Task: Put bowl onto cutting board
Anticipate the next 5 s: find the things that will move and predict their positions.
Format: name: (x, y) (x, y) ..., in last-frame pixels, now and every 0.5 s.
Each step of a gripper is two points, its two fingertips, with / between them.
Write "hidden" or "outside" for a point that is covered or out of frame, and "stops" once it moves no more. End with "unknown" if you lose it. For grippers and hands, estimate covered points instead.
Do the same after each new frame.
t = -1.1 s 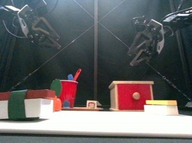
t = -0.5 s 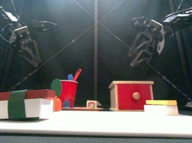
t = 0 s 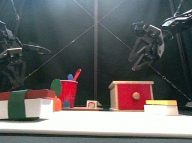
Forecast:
stainless steel bowl: hidden hidden hidden (32, 76) (54, 66) (83, 59) (99, 81) (114, 89) (114, 102) stops
robot's left gripper: (18, 85)/(23, 83) (13, 96)/(18, 95) (10, 100)/(15, 99) (21, 91)/(24, 89) (49, 60)/(53, 55) (76, 63)/(80, 59) (88, 78)/(93, 76) (101, 88)/(107, 86) (98, 98)/(110, 94) (93, 75)/(103, 71) (82, 54)/(86, 48)
robot's right gripper: (130, 57)/(133, 66) (131, 61)/(134, 69) (131, 64)/(135, 72) (134, 67)/(138, 75) (134, 67)/(138, 75) (135, 69)/(139, 76) (138, 69)/(142, 76) (142, 65)/(145, 73) (144, 64)/(146, 73) stops

